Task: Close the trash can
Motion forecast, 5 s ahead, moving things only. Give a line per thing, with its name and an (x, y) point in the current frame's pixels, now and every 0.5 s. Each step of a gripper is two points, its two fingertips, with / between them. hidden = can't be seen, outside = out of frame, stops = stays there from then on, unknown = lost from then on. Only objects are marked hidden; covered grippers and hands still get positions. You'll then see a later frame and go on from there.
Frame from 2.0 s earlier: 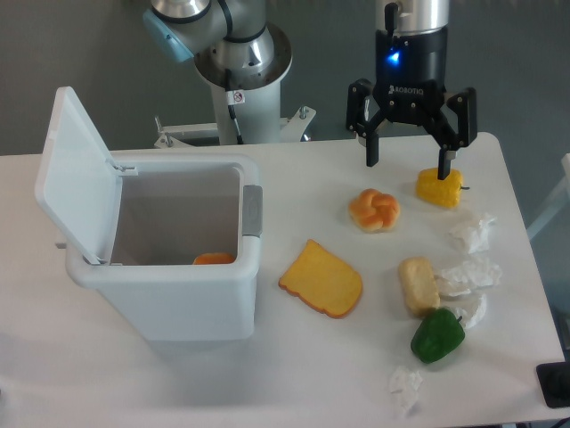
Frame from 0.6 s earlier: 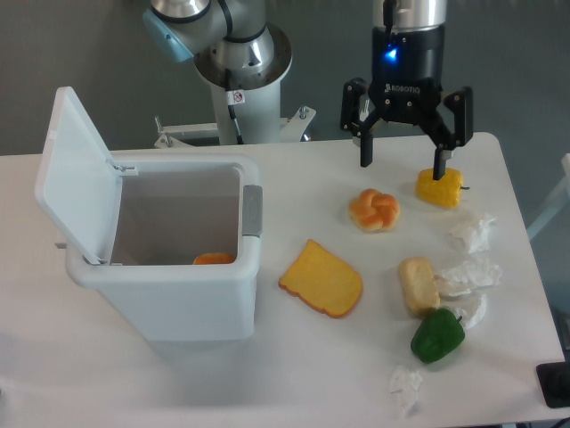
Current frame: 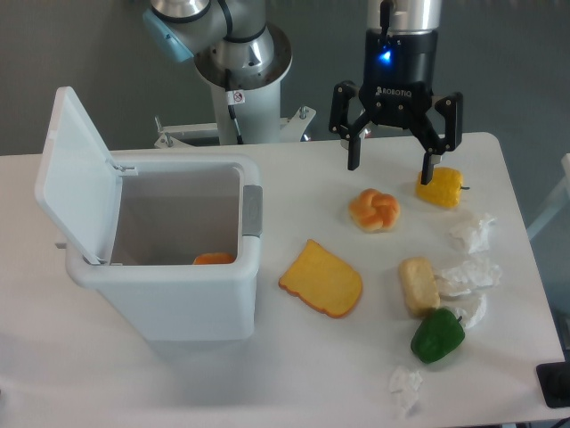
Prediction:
gripper: (424, 180)/(356, 167) (419, 164)/(345, 157) (352, 162)/(276, 154) (279, 157)/(200, 142) (215, 132)/(131, 102) (107, 113)/(21, 57) (25, 104)/outside outside outside outside outside

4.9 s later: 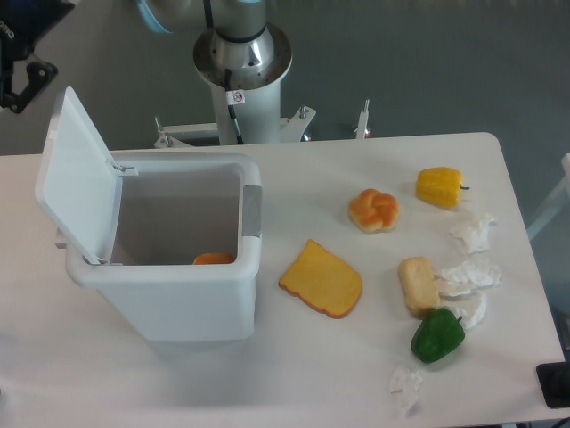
white trash can lid: (79, 177) (84, 177) (89, 177) (108, 181) (131, 186) (146, 195) (158, 203) (160, 207) (162, 210) stops
gripper: outside outside outside (42, 160)/outside (105, 180)/(34, 141) (152, 202)/(83, 173) (184, 212)/(117, 188) (208, 210)/(140, 190) (214, 212)/(147, 193) (223, 213)/(157, 194) (229, 214)/(163, 196)

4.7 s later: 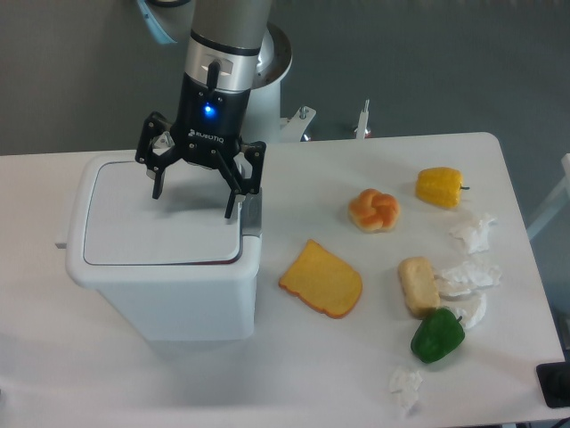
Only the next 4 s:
gripper: (224, 213)/(158, 195) (230, 215)/(164, 198) (230, 216)/(165, 199) (229, 217)/(164, 200) (229, 218)/(164, 200) (229, 218)/(165, 201) (241, 213)/(175, 196) (290, 200)/(220, 187) (375, 160)/(310, 147)

